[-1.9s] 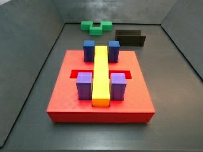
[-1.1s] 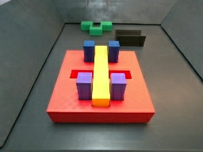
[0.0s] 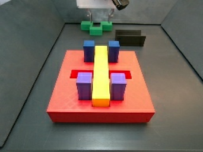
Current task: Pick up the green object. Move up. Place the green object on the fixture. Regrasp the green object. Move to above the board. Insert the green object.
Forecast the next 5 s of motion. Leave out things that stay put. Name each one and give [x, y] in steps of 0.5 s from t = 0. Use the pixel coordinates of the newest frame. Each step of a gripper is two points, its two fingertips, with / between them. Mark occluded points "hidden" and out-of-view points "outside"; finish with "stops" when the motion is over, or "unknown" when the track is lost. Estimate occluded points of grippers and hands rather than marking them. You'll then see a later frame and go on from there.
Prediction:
green arch-shaped block: [96, 28] [96, 28] [96, 28] [97, 28] [97, 28] [98, 28] [98, 28] [98, 28] [98, 19] [99, 19] [104, 13]
gripper: [108, 22]/[92, 22] [105, 26]/[88, 26] [105, 29]/[89, 29] [105, 32]/[89, 31] [100, 32]/[93, 32] [101, 32]/[94, 32] [102, 32]/[95, 32] [102, 32]/[94, 32] [102, 23]/[94, 23] [102, 24]/[94, 23] [105, 19]/[97, 19]

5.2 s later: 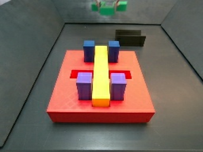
green arch-shaped block: [109, 8] [118, 5] [127, 6] [133, 9] [138, 10] [142, 9] [144, 7] [142, 8] [139, 13] [138, 19] [137, 24]
gripper: [111, 12]/[103, 12] [119, 7]/[111, 7] [127, 8]/[119, 8] [135, 11]/[126, 11] [142, 12]/[132, 13] [149, 12]/[139, 14] [153, 7]/[143, 8] [152, 2]/[142, 1] [149, 9]/[139, 9] [146, 14]/[136, 14] [144, 22]/[134, 22]

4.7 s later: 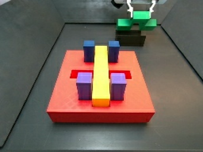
green arch-shaped block: [137, 22] [136, 25] [135, 28] [134, 31] stops
gripper: [145, 18]/[136, 18] [142, 26]/[133, 26] [145, 28]/[128, 28] [149, 23]/[128, 22] [152, 10]/[128, 9] [158, 9]/[133, 11] [161, 9]/[137, 13] [159, 13]/[136, 12] [166, 13]/[142, 14] [156, 22]/[134, 24] [149, 24]/[129, 22]

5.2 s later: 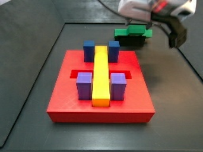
green arch-shaped block: [134, 31] [134, 31] [135, 32] [134, 32] [134, 31] [135, 31] [135, 30] [140, 15] hidden hidden hidden
gripper: [147, 28]/[127, 24] [147, 33]/[128, 30] [146, 30]/[127, 29] [145, 33]/[127, 31] [141, 32]/[133, 32] [142, 31]/[133, 31] [142, 31]/[133, 30] [148, 9]/[138, 8] outside outside outside

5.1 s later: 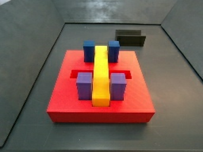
green arch-shaped block: hidden hidden [105, 4] [110, 15] [104, 35] [100, 48] [99, 50] [99, 51] [101, 53] [102, 57] [103, 60]
gripper: outside outside outside [117, 3]/[97, 3] [113, 28]/[95, 28] [108, 42]/[91, 42] [107, 44]/[91, 44] [106, 43]/[90, 44] [112, 45]/[95, 46] [110, 48]/[94, 48] [111, 56]/[96, 56]

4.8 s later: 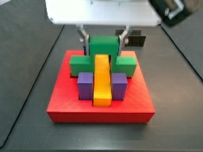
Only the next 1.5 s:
green arch-shaped block: [103, 59] [102, 61] [101, 64] [101, 69]
gripper: [111, 53]/[95, 53] [111, 55]/[95, 54] [107, 58]/[92, 58] [109, 68]/[95, 68]

